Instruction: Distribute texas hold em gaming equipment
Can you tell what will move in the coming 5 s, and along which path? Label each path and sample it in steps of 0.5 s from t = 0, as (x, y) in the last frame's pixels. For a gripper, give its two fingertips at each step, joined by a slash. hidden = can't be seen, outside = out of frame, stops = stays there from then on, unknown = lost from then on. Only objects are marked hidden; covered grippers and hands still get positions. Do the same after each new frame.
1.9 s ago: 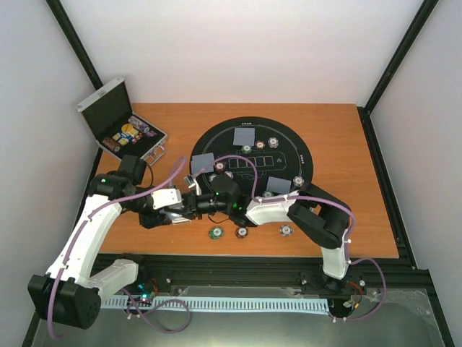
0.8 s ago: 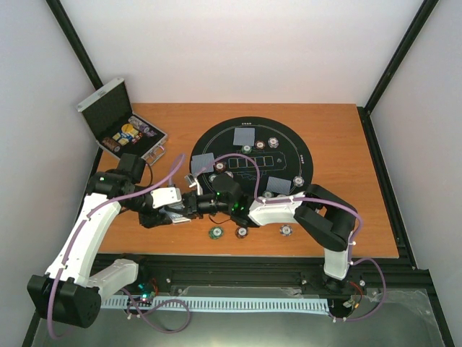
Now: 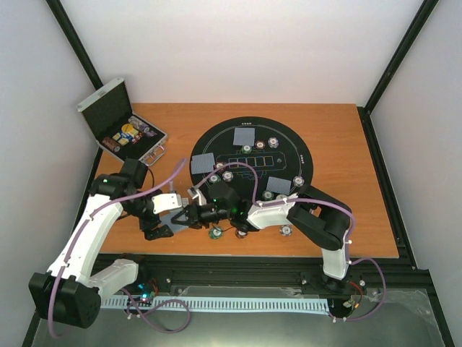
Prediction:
blue-backed playing card: (176, 221) (174, 221) (172, 221) (171, 220) (170, 219) (170, 218) (170, 218) (173, 218) (177, 217) (185, 210) (212, 199)
robot's right gripper: (172, 221)/(173, 222) (166, 221)/(168, 222) (165, 221)/(167, 222) (164, 220)/(166, 221) (164, 219)/(166, 220) (164, 218)/(166, 219) (165, 218)/(169, 219) (170, 217)/(175, 218) (174, 217)/(178, 217) (180, 214)/(181, 215) (206, 199)/(207, 199)

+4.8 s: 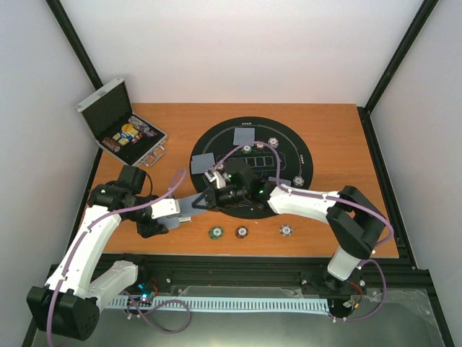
blue-backed playing card: (192, 205) (257, 185) (285, 186) stops
robot's right gripper: (193, 205)/(193, 205) (254, 185)/(254, 185) (282, 183)/(282, 183) (286, 183)/(292, 187) (275, 179)/(288, 185) (196, 211)/(208, 213) (172, 220)/(182, 222) (163, 222)/(173, 225) (167, 220)/(174, 223) (173, 216)/(179, 218) (163, 221)/(172, 223)

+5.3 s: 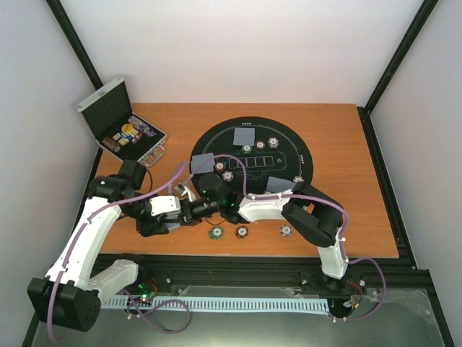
red court card: (169, 219) (178, 215) (180, 215) (183, 213) (191, 204) (209, 182) (225, 164) (229, 165) hidden hidden (238, 164)
robot's right gripper: (161, 220)/(169, 222) (175, 215)/(182, 216) (177, 214)/(185, 216) (181, 210)/(186, 211) (188, 210)/(190, 210) (202, 194)/(202, 194) (235, 160)/(235, 160) (241, 157)/(241, 157) (235, 158)/(235, 156) (236, 172)/(241, 161) (248, 161)/(260, 153)

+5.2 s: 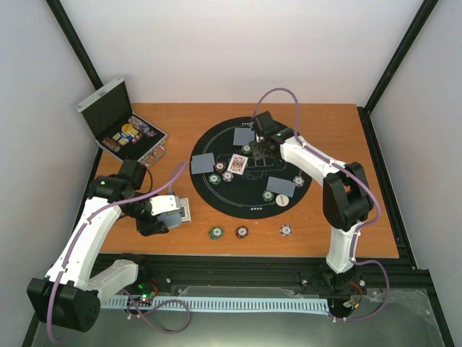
black-suited number card: (170, 218) (170, 218) (170, 218) (170, 218) (169, 218) (169, 218) (169, 218) (171, 218) (173, 217) (177, 215) (202, 194)
robot's right gripper: (254, 152)/(268, 147) (250, 156)/(256, 155) (248, 155)/(252, 154) (245, 150)/(249, 150) (240, 153)/(251, 154) (195, 207)/(209, 209) (174, 214)/(185, 217) (165, 217)/(174, 221) (170, 215)/(177, 218) (176, 214)/(179, 215) (185, 209)/(185, 209)

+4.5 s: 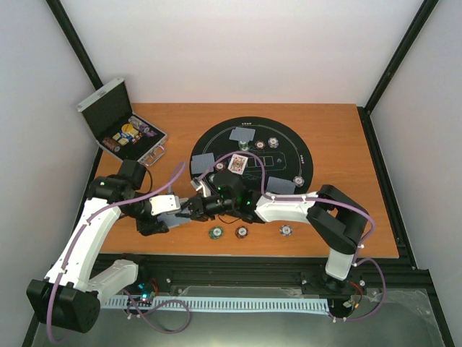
black-suited number card: (178, 215) (205, 192) (231, 169) hidden hidden hidden hidden (253, 168) stops
robot's right gripper: (176, 214)/(179, 215) (186, 208)/(186, 209) (228, 167)/(229, 167) (253, 154)/(253, 153) (251, 165)/(251, 164) (243, 174)/(254, 162) (226, 168)/(247, 164) (192, 207)/(207, 209) (174, 220)/(187, 223) (162, 218)/(173, 223) (166, 217)/(174, 222)

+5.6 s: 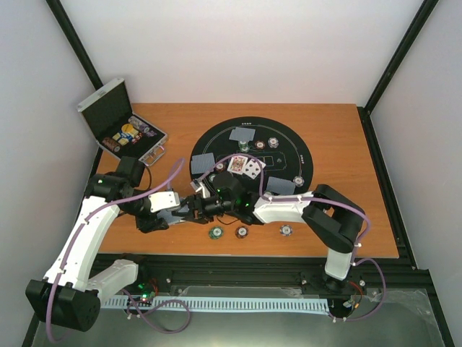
playing card with dark pips: (175, 212) (176, 211) (177, 210) (177, 209) (182, 203) (187, 197) (210, 180) (243, 160) hidden hidden (258, 164)
robot's right gripper: (172, 213)/(180, 217) (176, 212)/(179, 213) (187, 205)/(188, 205) (190, 200)/(199, 202) (178, 216)/(182, 217) (185, 210)/(185, 210) (210, 191)/(211, 191) (256, 156)/(257, 156) (267, 157)/(268, 156) (256, 168)/(271, 154) (241, 157)/(269, 153)

